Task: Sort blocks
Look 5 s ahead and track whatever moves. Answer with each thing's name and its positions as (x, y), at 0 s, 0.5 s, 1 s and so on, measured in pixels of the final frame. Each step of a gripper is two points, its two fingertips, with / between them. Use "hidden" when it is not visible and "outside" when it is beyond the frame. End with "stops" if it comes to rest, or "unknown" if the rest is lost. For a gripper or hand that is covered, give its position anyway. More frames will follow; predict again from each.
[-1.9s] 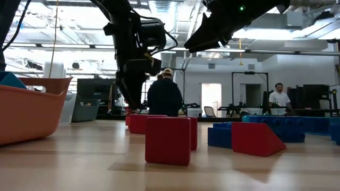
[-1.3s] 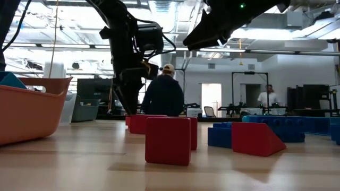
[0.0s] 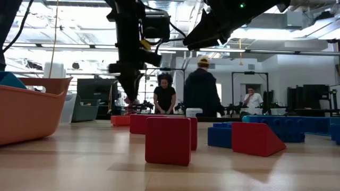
orange-red flat brick: (123, 120) (123, 120) (123, 120) (117, 109) hidden hidden hidden hidden hidden hidden hidden
robot's left gripper: (134, 99)/(131, 101) (119, 110)/(122, 113) (118, 121)/(122, 124) (109, 108)/(109, 109) (42, 73)/(41, 73) (42, 70)/(40, 67) (118, 89)/(118, 87) (147, 107)/(149, 108) (152, 112)/(154, 111) (157, 128)/(160, 128) (137, 114)/(136, 116)
robot's right gripper: (183, 44)/(188, 48) (183, 44)/(188, 48) (183, 44)/(188, 48) (184, 44)/(189, 48) (186, 49)/(191, 52) (184, 47)/(190, 51) (185, 48)/(190, 52) (186, 51)/(192, 54) stops

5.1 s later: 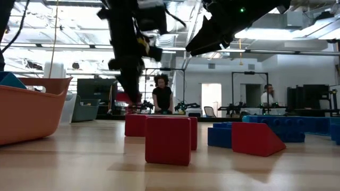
red block: (128, 98) (86, 71) hidden hidden hidden hidden hidden hidden hidden hidden hidden
red rectangular block: (143, 126) (143, 126) (143, 126) (143, 126) (143, 126) (143, 126) (143, 126) (144, 126) (144, 126) (133, 96) (99, 84)
robot's left gripper: (136, 101)/(135, 103) (92, 74)/(93, 76) (74, 88)/(80, 92) (113, 80)/(112, 76) (136, 88)/(131, 83) (143, 107)/(130, 106) (152, 107)/(140, 106) (149, 119)/(136, 123) (150, 123)/(140, 127) (137, 94)/(130, 98) (97, 81)/(103, 84)
robot's right gripper: (186, 50)/(192, 54) (186, 50)/(191, 54) (184, 46)/(189, 50) (185, 49)/(190, 53) (185, 48)/(190, 53) (186, 49)/(191, 53) (186, 48)/(190, 52) (185, 48)/(190, 52) (185, 48)/(190, 52) (188, 49)/(193, 51) (183, 42)/(189, 45)

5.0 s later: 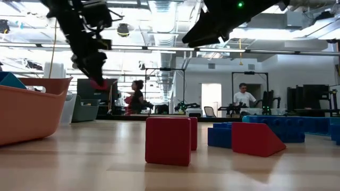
small red block: hidden hidden hidden hidden hidden hidden (137, 101) hidden hidden (64, 115) (64, 115)
robot's left gripper: (97, 81)/(103, 84) (67, 94)/(74, 99) (103, 84)/(106, 84) (138, 88)/(130, 86) (175, 103)/(158, 105) (178, 122)/(162, 130) (165, 121)/(159, 125) (85, 85)/(78, 88) (46, 90)/(40, 92) (74, 80)/(64, 81) (135, 94)/(119, 92)
robot's right gripper: (183, 42)/(189, 45) (183, 41)/(189, 45) (183, 42)/(189, 46) (186, 47)/(191, 50) (218, 62)/(222, 63) (226, 67)/(232, 66) (225, 66)/(231, 65) (220, 61)/(225, 61) (217, 59)/(223, 59) (214, 57)/(220, 58) (215, 68)/(221, 66)

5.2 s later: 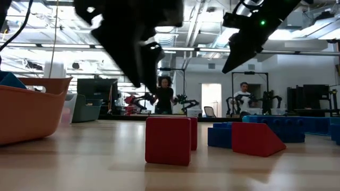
red arch block: (171, 140) (171, 140) (167, 139) (141, 136) (116, 130) (114, 93) (85, 37) (40, 27) (66, 52) hidden hidden
robot's left gripper: (154, 94)/(138, 88) (184, 70)/(185, 42) (198, 107)/(200, 97) (179, 135)/(172, 142) (156, 144)/(156, 144) (164, 110)/(164, 110) (121, 47)/(121, 47) (73, 44)/(73, 44) (89, 57)/(89, 58) (86, 78)/(86, 78) (78, 86)/(80, 90)
robot's right gripper: (223, 73)/(229, 69) (224, 75)/(232, 72) (229, 59)/(237, 59) (230, 56)/(238, 57) (229, 56)/(238, 56) (229, 56)/(238, 56) (229, 55)/(237, 56) (226, 51)/(234, 53) (224, 47)/(232, 49) stops

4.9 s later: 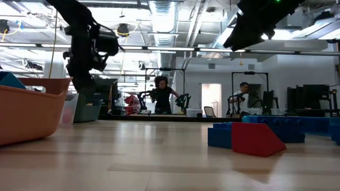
blue brick: hidden hidden hidden hidden hidden hidden (244, 101) (210, 66) hidden hidden (177, 1)
robot's left gripper: (77, 86)/(78, 88) (101, 79)/(103, 83) (128, 65)/(131, 67) (129, 64)/(131, 67) (123, 68)/(124, 71) (111, 67)/(110, 70) (105, 56)/(103, 58) (123, 52)/(120, 50) (144, 28)/(140, 23) (144, 7)/outside (143, 7)/outside
robot's right gripper: (224, 47)/(232, 49) (228, 65)/(236, 63) (250, 90)/(256, 88) (274, 110)/(266, 106) (267, 119)/(254, 115) (273, 126)/(259, 123) (256, 113)/(253, 111) outside/(175, 4) outside outside outside

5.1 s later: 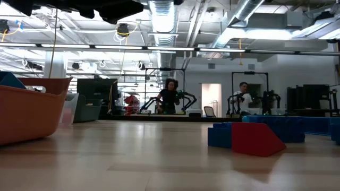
blue brick: (177, 1) (169, 1) (169, 1) (98, 14) (13, 15) hidden hidden hidden hidden hidden hidden
long blue studded brick: (277, 129) (277, 129) (277, 129) (277, 129) (277, 129) (277, 129) (277, 129) (277, 129) (277, 129) (219, 70) (161, 11)
robot's left gripper: (143, 7)/outside (142, 7)/outside (142, 1)/outside (131, 15)/(128, 10) outside outside outside (65, 21)/outside (67, 24)/outside (86, 23)/(70, 5) outside
robot's right gripper: outside outside outside outside (196, 15)/(198, 21) (200, 16)/(201, 23) (221, 55)/(211, 57) (271, 109)/(248, 109) (288, 140)/(269, 135) (237, 96)/(232, 95) (155, 17)/(156, 20)

